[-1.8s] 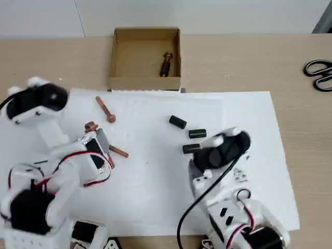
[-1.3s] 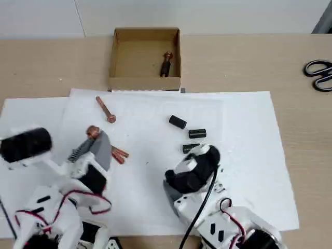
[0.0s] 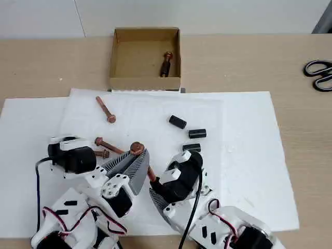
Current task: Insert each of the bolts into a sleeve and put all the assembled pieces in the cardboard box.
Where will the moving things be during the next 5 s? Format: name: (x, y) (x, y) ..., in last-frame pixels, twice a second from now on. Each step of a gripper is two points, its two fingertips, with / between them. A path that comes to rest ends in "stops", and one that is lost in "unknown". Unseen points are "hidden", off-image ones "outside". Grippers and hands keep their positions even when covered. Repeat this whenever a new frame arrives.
copper bolt: (145, 163) (149, 172) (152, 180) (155, 184) (158, 182) (166, 177) (174, 173) (187, 152) (188, 115) (173, 69) (165, 49)
black sleeve: (158, 186) (159, 188) (159, 190) (159, 188) (157, 180) (165, 176) (174, 171) (186, 150) (188, 115) (173, 71) (165, 49)
left gripper: (133, 151)/(146, 149) (138, 160)/(151, 160) (143, 169)/(156, 171) (147, 174)/(161, 179) (149, 172)/(166, 184) (125, 157)/(137, 163) (100, 143)/(109, 143) (95, 138)/(102, 137) stops
right gripper: (151, 189)/(164, 184) (152, 192)/(164, 186) (152, 194)/(165, 188) (152, 192)/(165, 186) (151, 185)/(163, 179) (158, 178)/(171, 174) (166, 171)/(179, 168) (178, 148)/(191, 147) (179, 114)/(193, 113) (166, 72)/(179, 71) (159, 53)/(171, 50)

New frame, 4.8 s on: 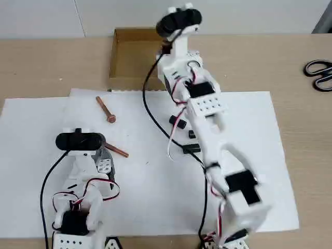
copper bolt: (167, 49) (162, 50) (134, 70) (129, 73) stops
black sleeve: (167, 49) (161, 49) (133, 70) (129, 73) stops
right gripper: (161, 52)/(173, 50) (156, 53)/(168, 50) (154, 56)/(173, 52) (157, 76)/(175, 73) (161, 99)/(177, 92) (166, 115)/(180, 105) (170, 123)/(182, 111) (173, 127)/(182, 115) (174, 128)/(181, 118) (173, 127)/(180, 117) (169, 113)/(178, 106)

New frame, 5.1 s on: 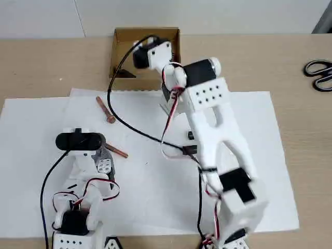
black sleeve: hidden hidden hidden hidden (223, 153) (228, 152) (232, 152) (235, 151) stops
left gripper: (95, 136)/(103, 136) (94, 136)/(102, 135) (91, 134)/(99, 133) (87, 132)/(95, 131) (84, 132)/(93, 131) (85, 141)/(94, 140) (86, 149)/(96, 150) (87, 153)/(97, 152) (90, 149)/(106, 141) (92, 148)/(110, 138) (94, 150)/(111, 142)
right gripper: (168, 110)/(177, 104) (184, 127)/(196, 123) (207, 152)/(219, 152) (212, 155)/(224, 154) (216, 157)/(230, 157) (220, 156)/(234, 157) (225, 155)/(238, 157) stops

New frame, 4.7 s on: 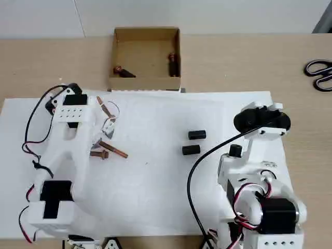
copper bolt: (112, 148) (112, 148) (104, 127) (97, 106) (89, 82) (78, 75) (77, 118) (92, 133) (118, 140) (147, 148) (157, 154)
black sleeve: (235, 151) (235, 151) (230, 150) (225, 149) (220, 148) (222, 151) (223, 156) (205, 163) (184, 169) (172, 173) (172, 173)
left gripper: (92, 148)/(110, 139) (95, 150)/(111, 144) (92, 127)/(104, 121) (88, 103)/(97, 99) (81, 75)/(88, 71) (70, 63)/(80, 60) (67, 106)/(78, 102) (80, 125)/(91, 120) (106, 134)/(118, 128) (135, 140)/(148, 136) (146, 144)/(159, 142)
right gripper: (227, 155)/(241, 157) (227, 155)/(241, 157) (222, 154)/(236, 155) (217, 153)/(231, 154) (212, 152)/(227, 152) (214, 154)/(229, 152) (214, 159)/(228, 157) (197, 166)/(210, 163) (177, 173)/(190, 169) (166, 178)/(178, 172) (165, 177)/(178, 172)

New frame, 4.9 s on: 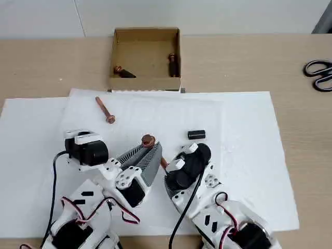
copper bolt: (157, 154) (159, 152) (159, 152) (159, 150) (165, 155) (165, 156) (165, 159) (165, 160) (169, 163) (168, 163) (182, 156)
black sleeve: (172, 173) (171, 173) (171, 173) (171, 173) (171, 173) (171, 172) (169, 168) (167, 165) (168, 162) (168, 162) (181, 154)
left gripper: (146, 145)/(159, 142) (149, 142)/(162, 140) (149, 141)/(162, 139) (148, 140)/(162, 137) (156, 144)/(169, 143) (157, 146)/(169, 145) (156, 149)/(168, 149) (155, 149)/(168, 149) (158, 149)/(171, 158) (154, 154)/(168, 170) (128, 147)/(139, 156)
right gripper: (165, 177)/(178, 172) (165, 177)/(177, 172) (164, 177)/(177, 172) (164, 177)/(177, 172) (165, 177)/(177, 172) (165, 176)/(177, 171) (163, 172)/(175, 166) (161, 168)/(173, 162) (162, 166)/(174, 160) (162, 165)/(174, 160) (174, 156)/(187, 153)

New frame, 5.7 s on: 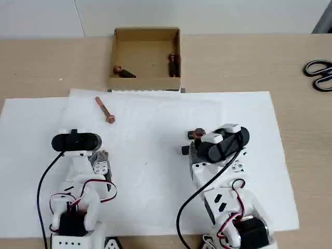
copper bolt: (201, 145) (192, 111) (176, 65) (163, 50) (152, 62) (147, 66) stops
black sleeve: (200, 144) (192, 111) (176, 65) (162, 51) (151, 62) (146, 66) stops
right gripper: (192, 144)/(206, 143) (183, 112)/(197, 110) (168, 67)/(182, 65) (157, 52)/(171, 48) (148, 61)/(165, 55) (154, 75)/(171, 69) (166, 96)/(184, 91) (178, 125)/(194, 118) (189, 154)/(200, 139) (192, 158)/(196, 141) (191, 157)/(195, 142)

